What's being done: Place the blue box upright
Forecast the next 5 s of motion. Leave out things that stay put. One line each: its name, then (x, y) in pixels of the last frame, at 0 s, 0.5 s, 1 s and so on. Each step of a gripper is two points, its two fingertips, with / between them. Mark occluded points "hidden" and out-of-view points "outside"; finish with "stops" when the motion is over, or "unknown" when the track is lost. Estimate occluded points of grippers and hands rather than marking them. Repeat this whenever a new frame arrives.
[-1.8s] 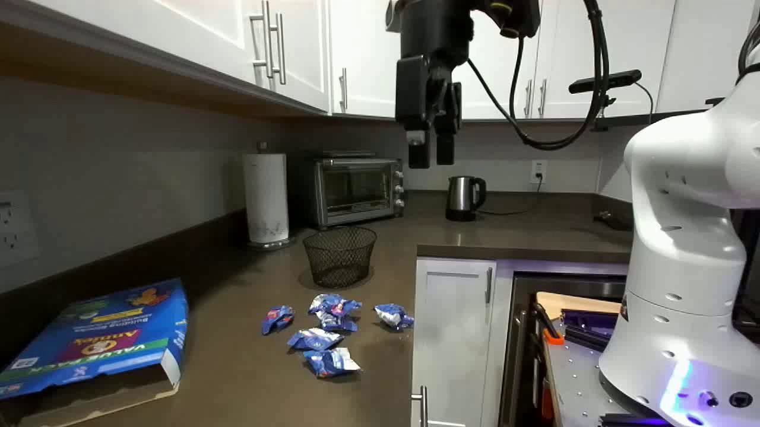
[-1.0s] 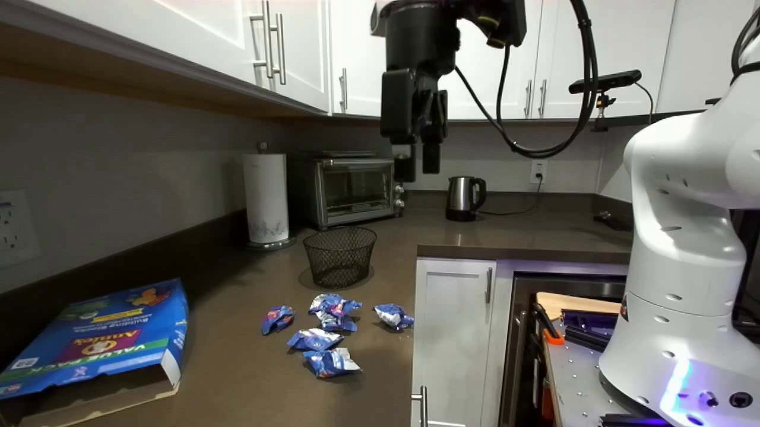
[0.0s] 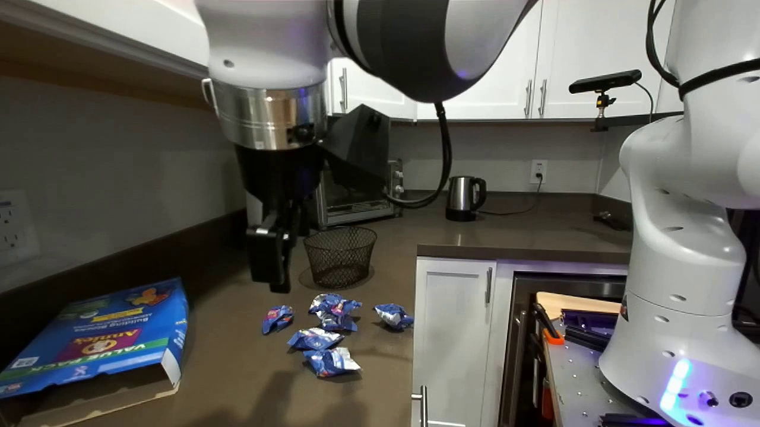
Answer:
blue Annie's snack box: (101, 349) (101, 349) (101, 349) (101, 349) (101, 349) (101, 349) (101, 349) (101, 349) (101, 349) (96, 358) (90, 370)
black two-finger gripper: (279, 291)/(303, 235) (253, 318)/(275, 254) (247, 318)/(271, 253) (221, 358)/(247, 287) (189, 390)/(217, 317) (137, 410)/(172, 341) (129, 423)/(158, 366) (125, 426)/(151, 371) (133, 410)/(147, 381) (131, 411)/(140, 397) (124, 421)/(131, 415)

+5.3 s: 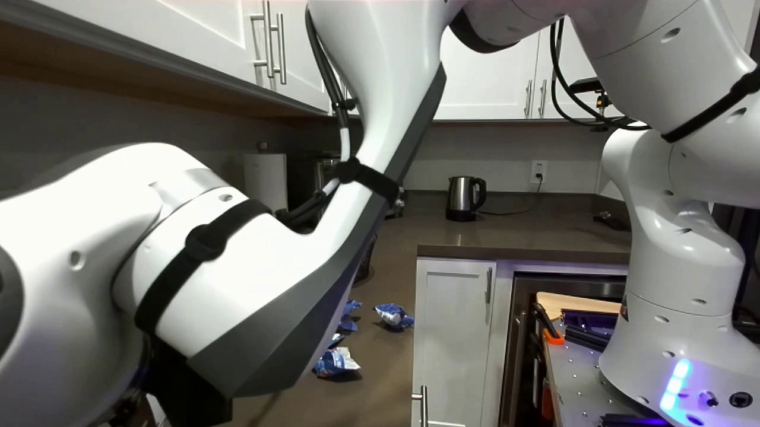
blue Annie's snack box: (85, 378) (88, 369) (90, 365) (93, 377) (96, 389) (108, 402) (125, 409) (132, 390) (144, 363) (167, 340) (185, 332)
black two-finger gripper: (120, 426)/(125, 426) (120, 420)/(125, 413) (126, 391)/(131, 384) (135, 386)/(140, 379) (145, 381)/(150, 375) (169, 379)/(174, 373) (197, 374)/(203, 368) (213, 342)/(220, 336) (227, 305)/(234, 301) (238, 287)/(245, 284) (248, 285)/(260, 280)

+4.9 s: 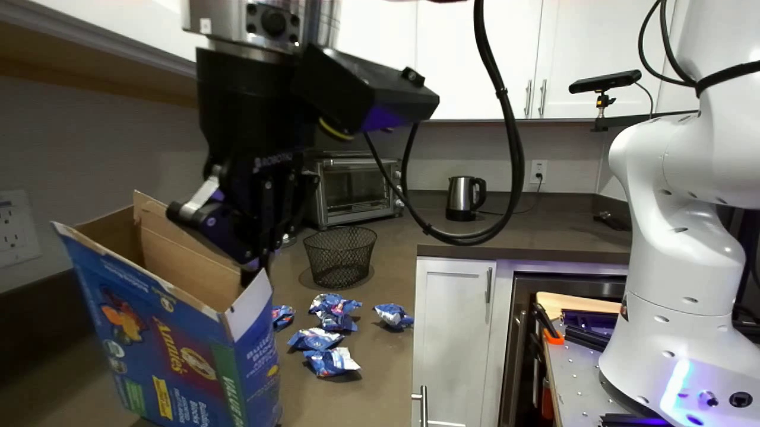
blue Annie's snack box: (185, 332) (185, 333) (185, 333) (180, 354) (179, 364) (183, 363) (192, 358) (201, 353) (211, 348) stops
black two-finger gripper: (248, 285)/(255, 281) (246, 288)/(272, 276) (243, 291)/(289, 270) (231, 291)/(300, 255) (225, 285)/(302, 244) (238, 280)/(308, 240) (247, 275)/(312, 237) (252, 269)/(315, 234) (256, 264)/(317, 232) (256, 259)/(316, 230) (254, 248)/(317, 218)

